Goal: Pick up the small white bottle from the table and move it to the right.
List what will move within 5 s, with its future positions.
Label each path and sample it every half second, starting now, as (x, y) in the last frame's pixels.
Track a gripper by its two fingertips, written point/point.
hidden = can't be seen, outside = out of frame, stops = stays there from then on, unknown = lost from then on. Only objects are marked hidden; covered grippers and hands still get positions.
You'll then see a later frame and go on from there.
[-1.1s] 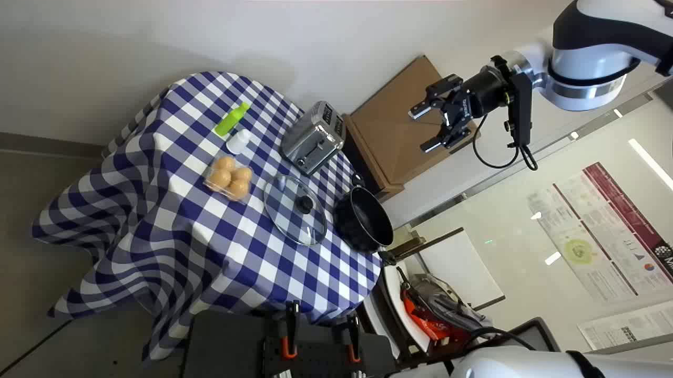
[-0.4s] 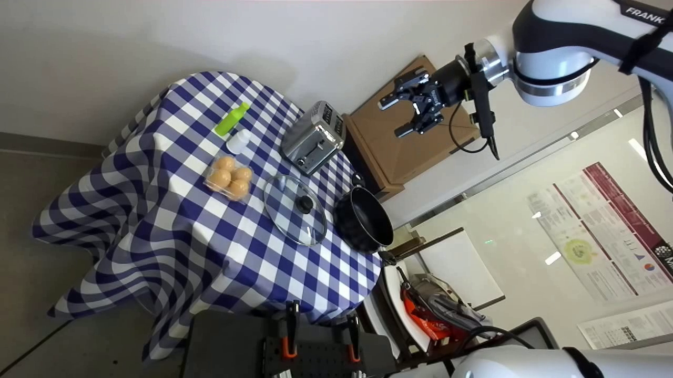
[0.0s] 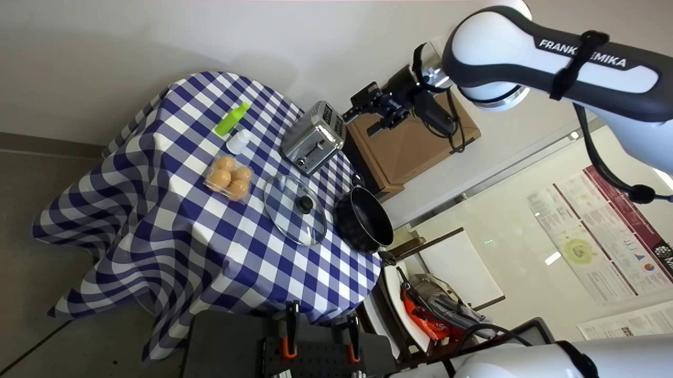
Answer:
gripper: (368, 132)/(345, 121) (358, 122)/(334, 113) (350, 116)/(326, 104) (316, 119)/(291, 107) (295, 118)/(270, 109) (274, 123)/(248, 116) (270, 134)/(244, 127) (265, 136)/(238, 130) (258, 139)/(231, 134) (262, 142)/(239, 139) (252, 141)/(240, 140)

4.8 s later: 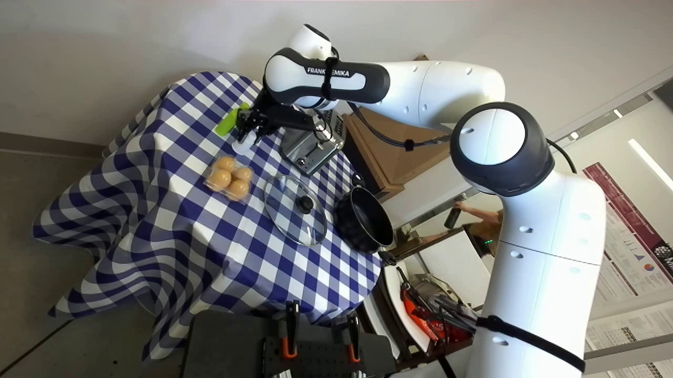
small white bottle: (245, 141) (247, 138) (267, 132) (282, 151) (294, 187) (312, 204) (326, 224) (333, 241) (340, 255) (344, 261) (346, 261)
gripper: (254, 142)/(240, 141) (254, 138)/(242, 137) (276, 134)/(264, 131) (290, 153)/(279, 146) (298, 197)/(288, 189) (318, 209)/(308, 200) (332, 230)/(324, 220) (339, 246)/(332, 235) (344, 262)/(337, 252) (352, 269)/(345, 259) (356, 264)/(344, 247)

